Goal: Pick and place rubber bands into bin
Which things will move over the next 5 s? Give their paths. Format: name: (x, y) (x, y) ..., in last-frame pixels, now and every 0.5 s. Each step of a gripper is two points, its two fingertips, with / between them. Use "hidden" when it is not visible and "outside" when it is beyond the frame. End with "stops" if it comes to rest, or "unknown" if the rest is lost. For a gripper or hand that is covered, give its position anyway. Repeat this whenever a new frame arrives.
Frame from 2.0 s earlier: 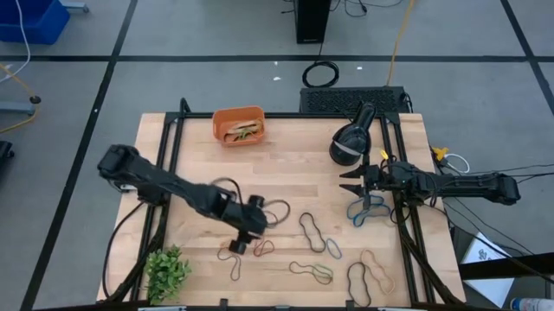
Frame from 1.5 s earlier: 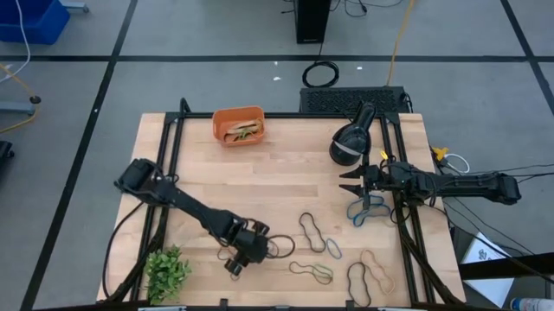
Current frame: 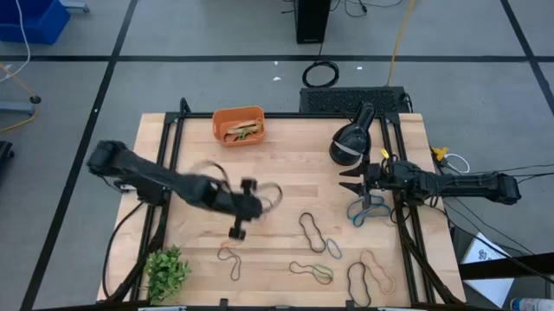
robot's left gripper: (262, 213)/(262, 213) (245, 131)/(245, 131) (241, 113)/(241, 113) (241, 122)/(241, 122) (242, 125)/(243, 126) (242, 124)/(245, 127) (239, 115)/(246, 123) (245, 156)/(246, 169) (246, 214)/(245, 227) (241, 235)/(243, 247) (238, 232)/(240, 244)

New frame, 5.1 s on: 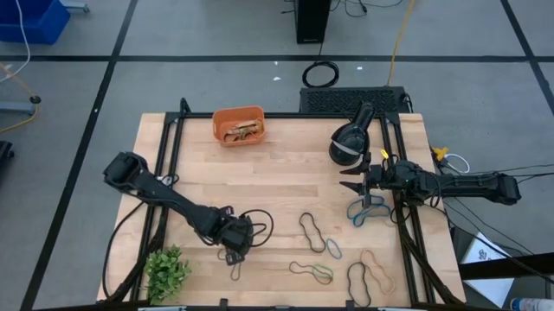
robot's left gripper: (238, 232)/(241, 244) (235, 235)/(239, 246) (235, 234)/(238, 245) (236, 241)/(236, 241) (238, 236)/(238, 237) (254, 165)/(254, 166) (241, 114)/(241, 114) (240, 122)/(241, 123) (242, 126)/(244, 127) (240, 124)/(246, 128) (239, 116)/(247, 121)

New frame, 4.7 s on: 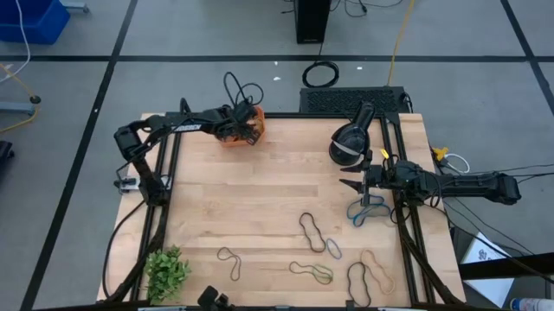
robot's left gripper: (241, 123)/(248, 128) (238, 114)/(246, 118) (239, 115)/(247, 120) (242, 124)/(249, 128) (242, 125)/(249, 131) (244, 178)/(245, 188) (243, 236)/(240, 248) (239, 252)/(236, 263) (236, 251)/(234, 262) (235, 254)/(233, 262) (235, 256)/(235, 256)

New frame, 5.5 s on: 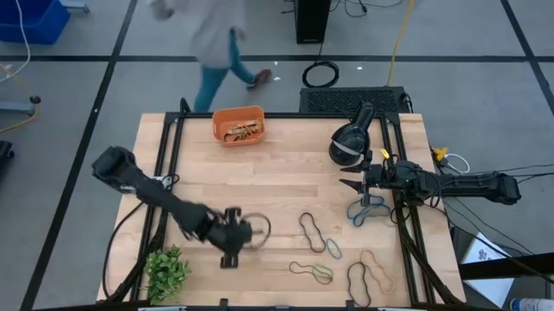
grey-brown rubber band: (255, 243) hidden hidden hidden hidden hidden hidden hidden (241, 131) stops
robot's left gripper: (248, 241)/(248, 242) (263, 152)/(263, 152) (247, 112)/(247, 112) (245, 121)/(245, 121) (247, 125)/(248, 125) (246, 124)/(250, 127) (247, 120)/(254, 126) (270, 139)/(274, 149) (252, 172)/(253, 184) (244, 177)/(244, 188) (244, 178)/(245, 189)
robot's right gripper: (339, 180)/(340, 171) (339, 180)/(340, 171) (339, 180)/(340, 171) (339, 180)/(340, 171) (339, 180)/(340, 171) (339, 180)/(340, 171) (339, 180)/(340, 172) (340, 188)/(339, 179) (332, 199)/(332, 189) (346, 208)/(345, 199) (350, 210)/(349, 202)

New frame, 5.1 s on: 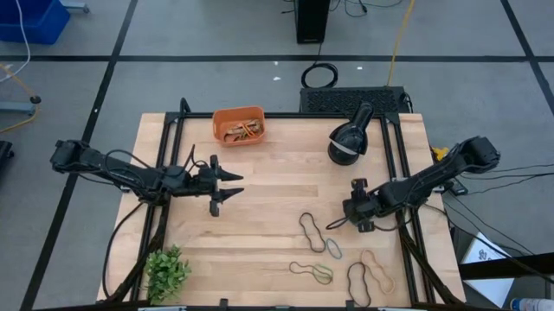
bright blue rubber band: hidden hidden hidden (307, 220) (305, 220) (303, 220) (302, 217) (301, 215) (301, 212) (302, 209) (302, 208)
robot's left gripper: (244, 178)/(245, 189) (244, 178)/(245, 189) (244, 178)/(245, 189) (263, 186)/(263, 198) (296, 196)/(296, 207) (304, 207)/(302, 218) (303, 217)/(300, 228) (305, 206)/(303, 217) (304, 200)/(304, 211) (303, 204)/(303, 216) (305, 204)/(304, 216)
robot's right gripper: (350, 210)/(349, 202) (350, 210)/(349, 209) (328, 208)/(328, 208) (306, 207)/(306, 207) (300, 209)/(300, 209) stops

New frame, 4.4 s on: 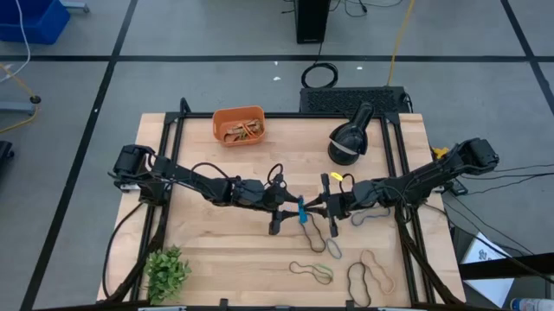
bright blue rubber band: (302, 210) (302, 207) (302, 209) (301, 211) (301, 211) (301, 211) (301, 212) (301, 213) (301, 214) (298, 214) (283, 198)
robot's left gripper: (303, 203)/(303, 214) (305, 203)/(304, 215) (304, 203)/(304, 214) (301, 205)/(300, 216) (300, 203)/(300, 214) (299, 200)/(299, 211) (301, 198)/(302, 208) (303, 201)/(303, 210) (303, 205)/(303, 206) (302, 206)/(302, 206) (292, 193)/(292, 193)
robot's right gripper: (300, 207)/(300, 207) (299, 206)/(299, 206) (299, 205)/(299, 205) (300, 201)/(300, 201) (300, 201)/(300, 201) (300, 201)/(300, 201) (300, 206)/(300, 206) (299, 206)/(299, 206) (300, 206)/(299, 205) (301, 202)/(301, 190) (319, 201)/(321, 187)

